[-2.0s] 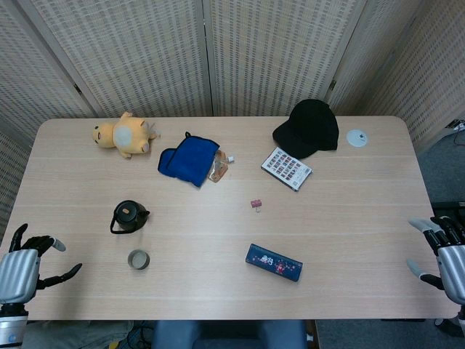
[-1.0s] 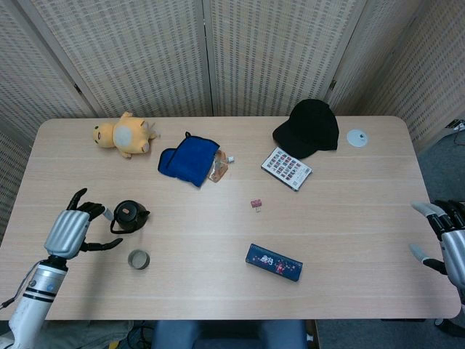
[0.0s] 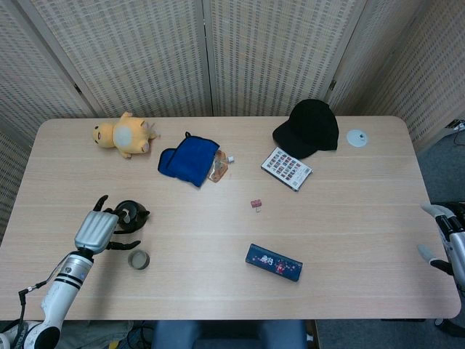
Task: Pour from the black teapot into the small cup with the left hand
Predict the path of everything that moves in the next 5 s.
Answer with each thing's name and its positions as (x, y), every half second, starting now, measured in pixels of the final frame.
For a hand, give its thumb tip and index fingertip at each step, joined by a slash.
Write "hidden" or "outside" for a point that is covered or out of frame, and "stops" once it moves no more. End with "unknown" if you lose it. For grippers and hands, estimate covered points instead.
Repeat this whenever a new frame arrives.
black teapot: (129, 217) (129, 217) (129, 217) (129, 218) (129, 219) (129, 221) (129, 223) (130, 225) stops
left hand: (140, 242)/(129, 221) (141, 245)/(127, 223) (140, 244)/(127, 222) (142, 245)/(128, 225) (146, 248)/(131, 227) (145, 250)/(130, 230) (146, 252)/(131, 233) (147, 255)/(133, 234) (151, 250)/(136, 232) (152, 237)/(137, 227) (148, 221)/(133, 221)
right hand: (418, 245)/(421, 205) (419, 246)/(423, 206) (422, 247)/(426, 207) (423, 248)/(428, 207) (427, 249)/(432, 208) (428, 250)/(433, 209) (430, 251)/(435, 210) (430, 251)/(436, 210) (431, 250)/(438, 209) (433, 248)/(440, 208) (434, 248)/(442, 207)

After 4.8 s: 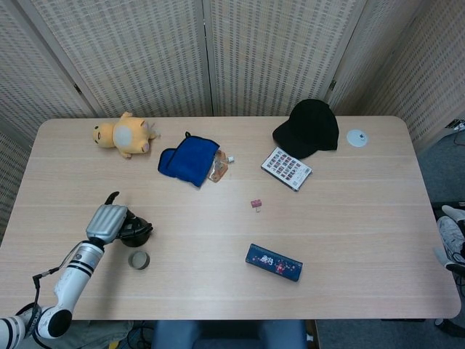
black teapot: (134, 230) (126, 225) (118, 220) (110, 214) (112, 220) (115, 227) (116, 240) (110, 245) (108, 248) (110, 251) (113, 252)
left hand: (151, 227)/(137, 224) (144, 213)/(127, 217) (132, 202)/(118, 212) (122, 194)/(111, 208) (124, 202)/(112, 213) (127, 211)/(114, 220) (129, 227)/(116, 234) (125, 238)/(111, 241) (124, 244)/(110, 244) (127, 250)/(114, 249) (131, 252)/(118, 250)
right hand: (434, 248)/(442, 207) (434, 247)/(443, 207) (435, 248)/(444, 208) (435, 249)/(444, 209) (433, 250)/(442, 209) (430, 250)/(438, 210) (427, 247)/(435, 206) (426, 243)/(433, 203) (425, 244)/(432, 203) (427, 245)/(434, 204) (429, 245)/(437, 204)

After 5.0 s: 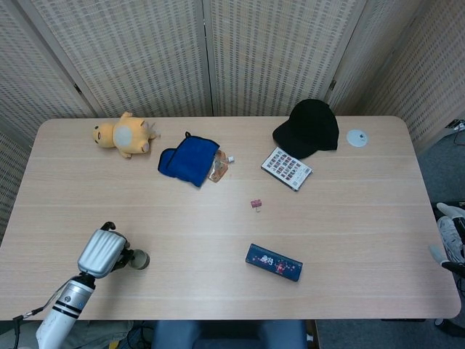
black teapot: (113, 252) (113, 250) (112, 247) (111, 245) (110, 244) (108, 244) (111, 248) (114, 247) (119, 237) (128, 228) (130, 220)
left hand: (131, 252)/(118, 250) (133, 252)/(120, 251) (134, 252)/(120, 252) (134, 251)/(119, 251) (134, 250)/(119, 250) (132, 250)/(118, 250) (132, 250)/(118, 248) (131, 246)/(118, 244) (132, 232)/(119, 231) (135, 217)/(122, 220) (137, 205)/(124, 214)

